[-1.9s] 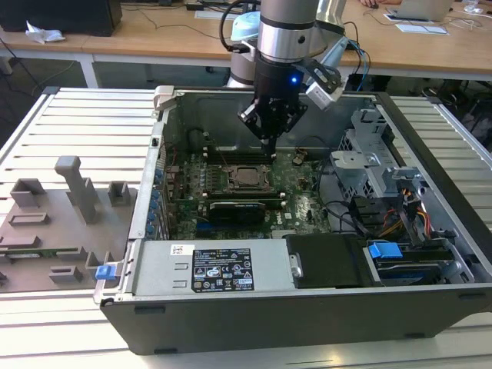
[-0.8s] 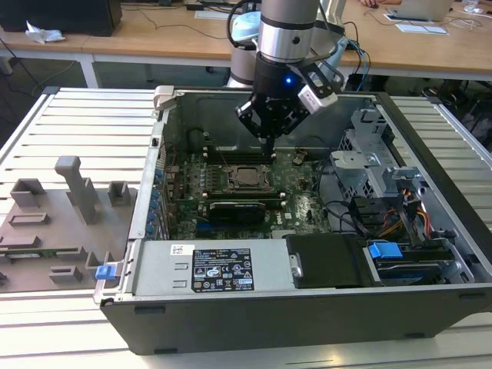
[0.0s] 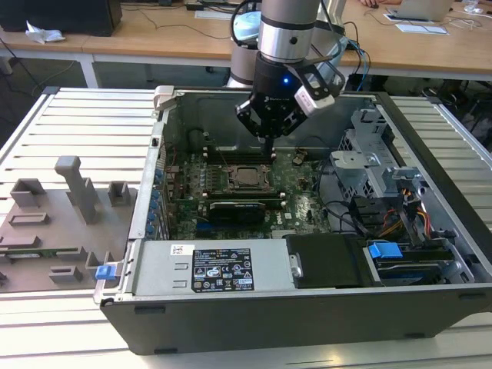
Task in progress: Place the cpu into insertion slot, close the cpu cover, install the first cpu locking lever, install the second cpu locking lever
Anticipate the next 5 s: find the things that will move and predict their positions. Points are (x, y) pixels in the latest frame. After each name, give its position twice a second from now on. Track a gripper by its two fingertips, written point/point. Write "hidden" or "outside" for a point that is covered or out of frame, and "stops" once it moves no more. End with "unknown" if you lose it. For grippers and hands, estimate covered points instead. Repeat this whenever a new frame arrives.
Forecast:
gripper: (266, 153)/(266, 153) (266, 153)/(266, 153) (266, 153)/(266, 153) (266, 153)/(265, 153) (265, 148)/(264, 148) (259, 148)/(259, 148) (250, 148)/(250, 148) (244, 148)/(243, 148) (238, 148)/(237, 148) (232, 148)/(232, 148) (227, 148)/(227, 148)

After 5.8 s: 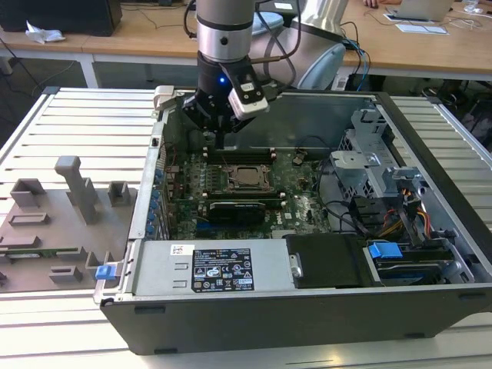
thin metal CPU locking lever: (221, 153) (221, 153) (221, 153) (221, 153) (221, 153) (221, 153) (223, 153) (224, 152) (227, 153) (232, 155) (236, 157)
gripper: (220, 148)/(220, 148) (216, 147)/(215, 147) (212, 145)/(211, 145) (209, 142)/(209, 142) (209, 142)/(209, 142) (209, 142)/(209, 142) (212, 143)/(212, 143) (215, 143)/(215, 143) (219, 143)/(219, 143) (223, 143)/(223, 143) (227, 143)/(226, 143)

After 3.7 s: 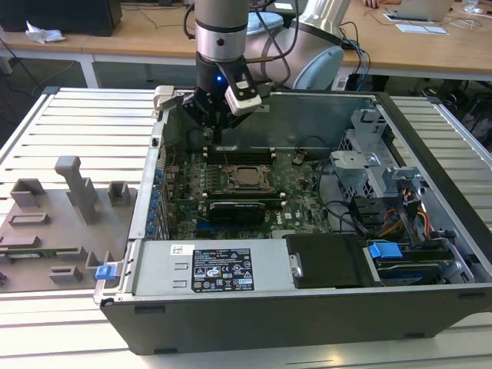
thin metal CPU locking lever: (224, 152) (229, 154) (234, 156) (238, 157) (243, 159) stops
gripper: (217, 143)/(216, 143) (221, 143)/(221, 143) (225, 143)/(224, 143) (228, 143)/(228, 143) (232, 143)/(231, 143) (232, 143)/(232, 143) (232, 144)/(232, 144) (232, 147)/(232, 147) (232, 149)/(232, 149) stops

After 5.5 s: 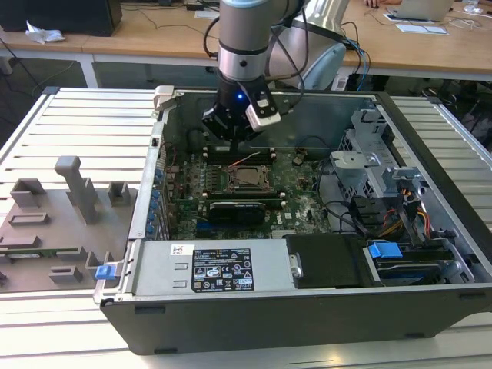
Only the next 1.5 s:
gripper: (234, 154)/(233, 154) (235, 155)/(235, 155) (238, 156)/(238, 156) (245, 158)/(245, 158)

